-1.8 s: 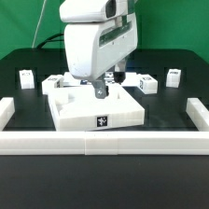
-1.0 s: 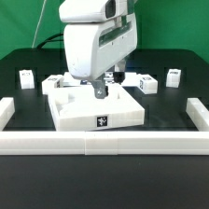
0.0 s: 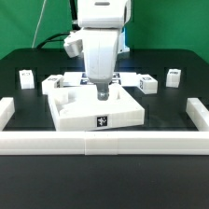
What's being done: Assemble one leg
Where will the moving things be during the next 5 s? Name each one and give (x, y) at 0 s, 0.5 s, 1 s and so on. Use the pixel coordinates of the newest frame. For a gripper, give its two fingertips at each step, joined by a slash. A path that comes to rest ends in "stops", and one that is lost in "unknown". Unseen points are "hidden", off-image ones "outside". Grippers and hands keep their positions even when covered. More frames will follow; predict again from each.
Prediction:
white square tabletop: (93, 106) (93, 106) (93, 106) (93, 106) (93, 106) (93, 106) (92, 106) (94, 107) (113, 111) (133, 115) (149, 118)
robot gripper: (103, 99)/(104, 82) (106, 94)/(103, 79) (106, 90)/(100, 76) (98, 89)/(91, 76) (95, 95)/(88, 81) (91, 100)/(85, 86) (87, 99)/(84, 90) (90, 97)/(89, 93) (109, 100)/(108, 96) (127, 103)/(127, 100) (143, 106)/(142, 102)

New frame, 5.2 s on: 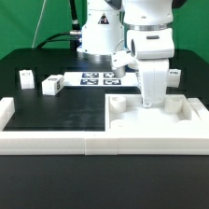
robot gripper: (147, 107)/(146, 103) (150, 107)/(149, 103) (151, 113)/(146, 97) (151, 113)/(146, 97) (146, 83)/(146, 71) (140, 83)/(150, 72) (133, 81)/(159, 72) (137, 78)/(171, 74) (141, 75)/(175, 75) (143, 72)/(177, 71) (149, 67)/(183, 68)

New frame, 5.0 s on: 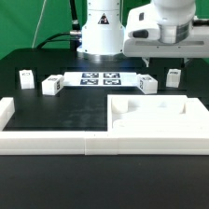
white table leg with tags: (173, 78) (173, 78) (173, 78) (173, 78) (173, 78) (173, 78) (171, 78) (171, 77) (174, 63) (176, 60) (177, 59)
robot gripper: (149, 67)/(183, 68) (147, 69)/(180, 69) (154, 68)/(187, 69) (158, 70)/(191, 71) (155, 75)/(187, 76) (155, 77)/(187, 78) (164, 77)/(179, 78) (164, 77)/(178, 78) (166, 61)/(182, 62) (168, 58)/(185, 58) (168, 58)/(186, 56)

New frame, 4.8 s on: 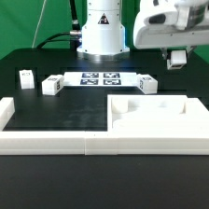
white table leg with tags: (176, 60) (177, 58) (179, 55) (179, 57) (179, 62) (180, 65) (184, 71) (189, 81) (190, 90) (193, 94) (193, 97)
robot gripper: (168, 59)/(186, 57) (169, 56)/(187, 54) (170, 53)/(188, 50) (170, 55)/(189, 52) (169, 60)/(189, 56) (170, 63)/(190, 59) (173, 68)/(194, 64) (177, 78)/(200, 74) (179, 88)/(201, 83) (182, 90)/(205, 86) (182, 94)/(205, 89)

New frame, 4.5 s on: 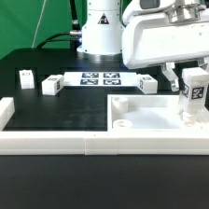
white table leg with tags: (193, 94) (193, 97) (194, 101) (194, 104) (195, 106) stops
robot gripper: (182, 90)/(205, 86) (182, 94)/(205, 89) (182, 97)/(205, 93) (182, 101)/(205, 96) (177, 103)/(207, 96) (172, 103)/(207, 95) (170, 96)/(207, 88) (173, 96)/(207, 87) (178, 101)/(207, 88) (185, 103)/(206, 93) (186, 103)/(205, 96)

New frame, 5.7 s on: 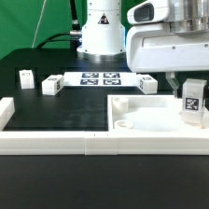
robot gripper: (181, 98)/(205, 99) (182, 96)/(201, 102) (178, 98)/(204, 98) (174, 100)/(206, 95) (171, 102)/(207, 91) (177, 102)/(204, 94) (180, 101)/(202, 98) (179, 99)/(202, 103) (179, 97)/(200, 104) (175, 98)/(204, 102) (171, 99)/(207, 99)

